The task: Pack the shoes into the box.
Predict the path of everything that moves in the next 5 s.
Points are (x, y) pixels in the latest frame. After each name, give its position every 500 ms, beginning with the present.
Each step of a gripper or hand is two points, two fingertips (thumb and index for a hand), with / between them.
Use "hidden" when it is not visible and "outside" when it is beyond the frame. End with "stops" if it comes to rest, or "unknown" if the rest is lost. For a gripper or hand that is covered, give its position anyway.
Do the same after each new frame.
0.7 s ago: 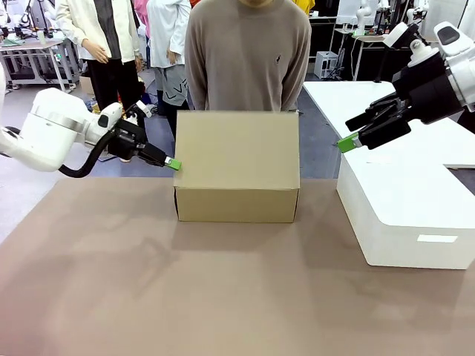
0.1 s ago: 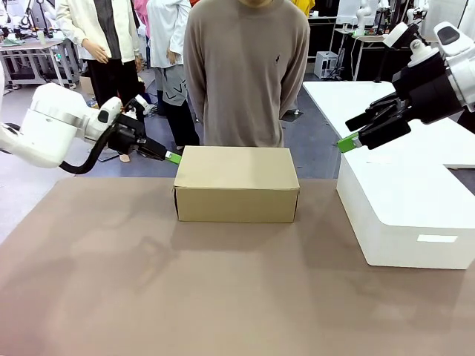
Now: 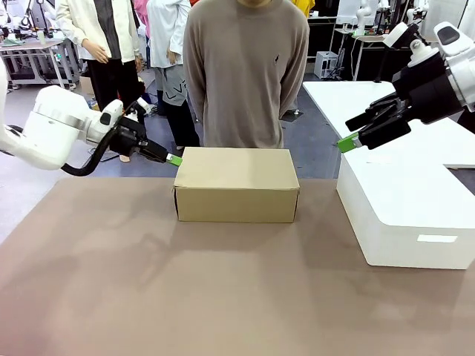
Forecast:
robot's left gripper: (181, 162)/(181, 162) (183, 164)/(183, 164) (182, 164)/(182, 164) (161, 147)/(160, 147) (148, 143)/(143, 135) (137, 132)/(135, 119) (131, 129)/(130, 116) (132, 130)/(131, 117) (131, 125)/(128, 112) stops
robot's right gripper: (347, 128)/(339, 147) (347, 128)/(339, 147) (347, 128)/(339, 147) (347, 128)/(339, 147) (328, 126)/(322, 138) (289, 129)/(287, 131) (278, 137)/(277, 137) (278, 135)/(278, 135) (261, 142)/(261, 142) (249, 153)/(248, 153) (248, 156)/(248, 156)

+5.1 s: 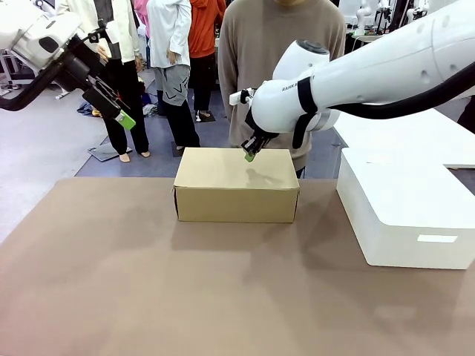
brown cardboard shoe box: (237, 185) (237, 185) (237, 185) (237, 185) (237, 185) (236, 185) (273, 128) (367, 105) (393, 115) (399, 116) (399, 116)
hand on the left: outside outside outside outside (174, 148)/(164, 162) (189, 156)/(177, 172) (212, 110)/(209, 141) (332, 113)/(334, 122) (355, 118)/(359, 129) (330, 129)/(329, 139) (230, 164)/(226, 169)
hand on the right: outside outside outside (300, 174)/(303, 177) (306, 153)/(310, 164) (289, 154)/(299, 177) (313, 95)/(331, 111) (331, 76)/(347, 79) outside (332, 86)/(344, 83) (302, 152)/(305, 154)
robot's right gripper: (248, 157)/(248, 158) (247, 162)/(247, 162) (247, 147)/(247, 147) (259, 147)/(259, 147) (287, 157)/(286, 157) (320, 171)/(310, 181) (334, 176)/(316, 196) stops

